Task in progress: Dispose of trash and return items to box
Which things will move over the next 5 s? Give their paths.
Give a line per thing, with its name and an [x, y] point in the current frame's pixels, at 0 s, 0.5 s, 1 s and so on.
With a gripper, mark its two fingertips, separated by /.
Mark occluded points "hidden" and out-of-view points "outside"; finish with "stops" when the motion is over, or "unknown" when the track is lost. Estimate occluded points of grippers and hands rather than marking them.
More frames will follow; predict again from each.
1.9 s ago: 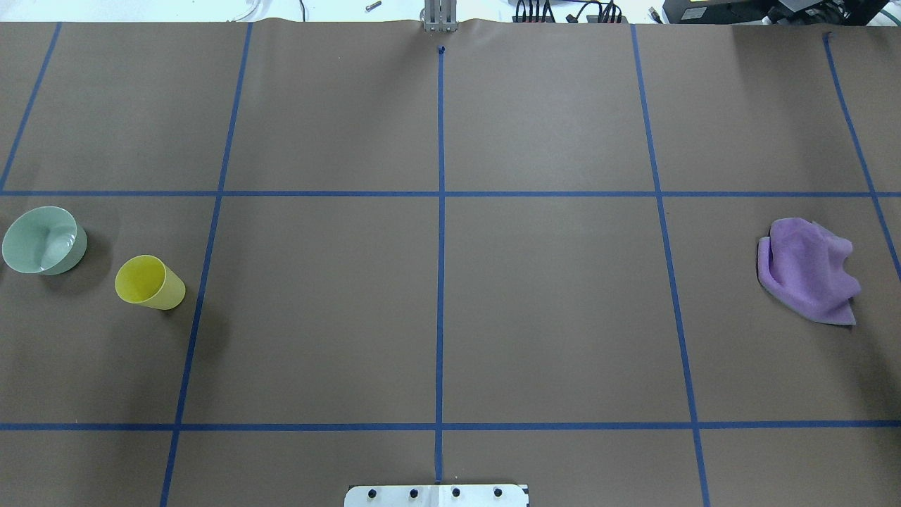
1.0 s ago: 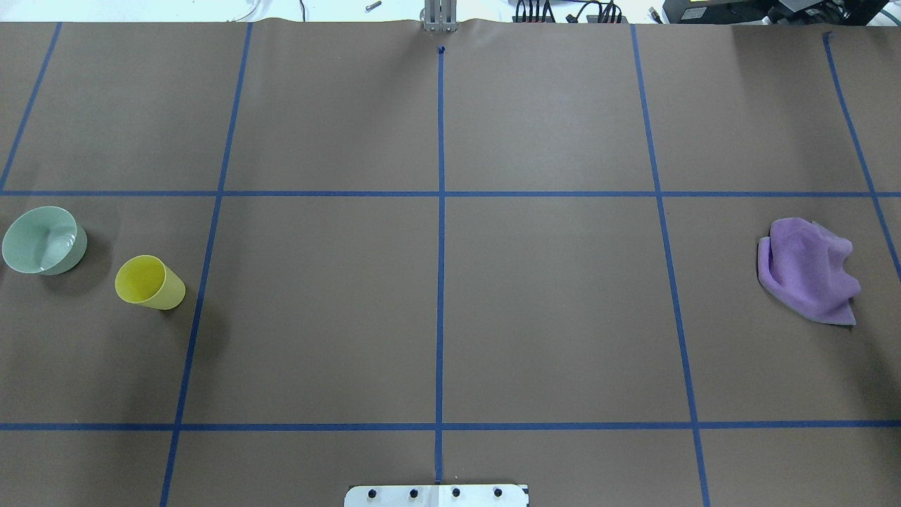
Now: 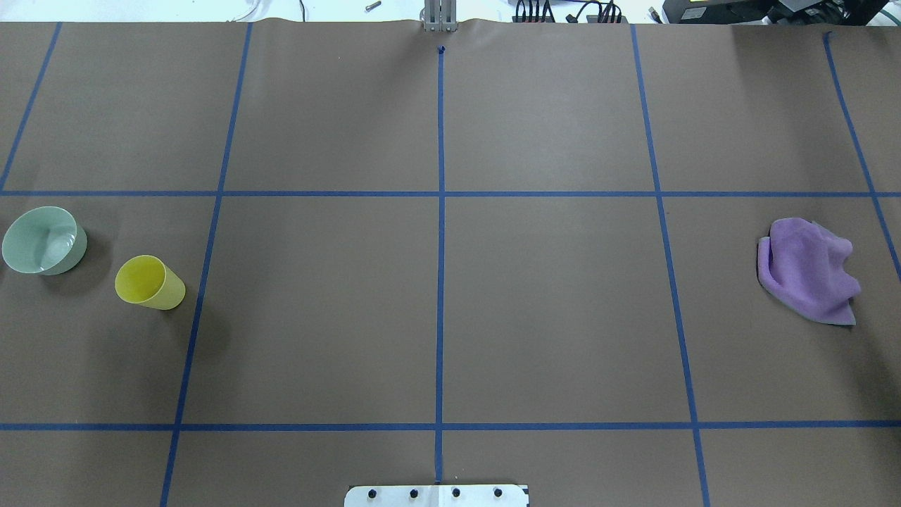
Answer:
yellow plastic cup: [149, 283] [149, 283] [149, 283] [143, 277] [131, 264] [118, 252] [28, 215] hidden hidden hidden hidden
robot's left gripper: outside [40, 249]/[95, 251] [83, 268]/[133, 268] [103, 273]/[140, 273] [122, 275]/[143, 275] [114, 263]/[115, 262] outside outside outside outside outside
robot's right gripper: outside outside outside outside outside outside outside [889, 205]/outside [846, 207]/outside [833, 217]/[887, 221] [803, 221]/[856, 225]

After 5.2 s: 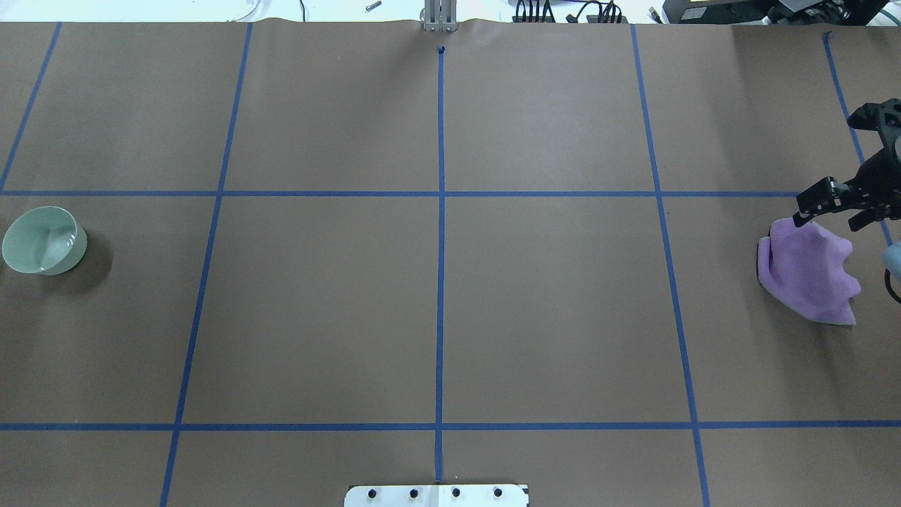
purple cloth: [809, 270] [809, 270] [809, 269] [822, 246] [887, 217] hidden hidden hidden hidden hidden hidden
robot's left gripper: outside outside outside outside outside outside/[19, 167] outside/[48, 190] [29, 219]/[85, 218] [57, 235]/[102, 234] [84, 240]/[86, 240] [78, 227]/[80, 227]
robot's right gripper: [794, 223]/[845, 227] [787, 235]/[835, 239] [808, 248]/[818, 249] [842, 223]/[844, 224] outside outside outside outside outside outside outside

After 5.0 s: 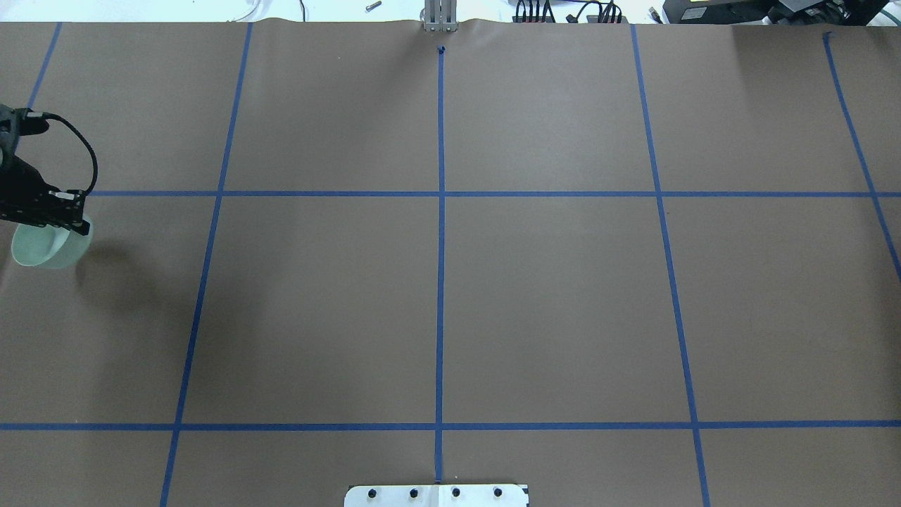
pale green bowl: [52, 237] [6, 189] hidden hidden hidden hidden hidden hidden hidden hidden hidden
robot's left gripper: [81, 229]/[82, 229] [0, 192]/[2, 192] outside outside outside outside outside outside outside outside outside

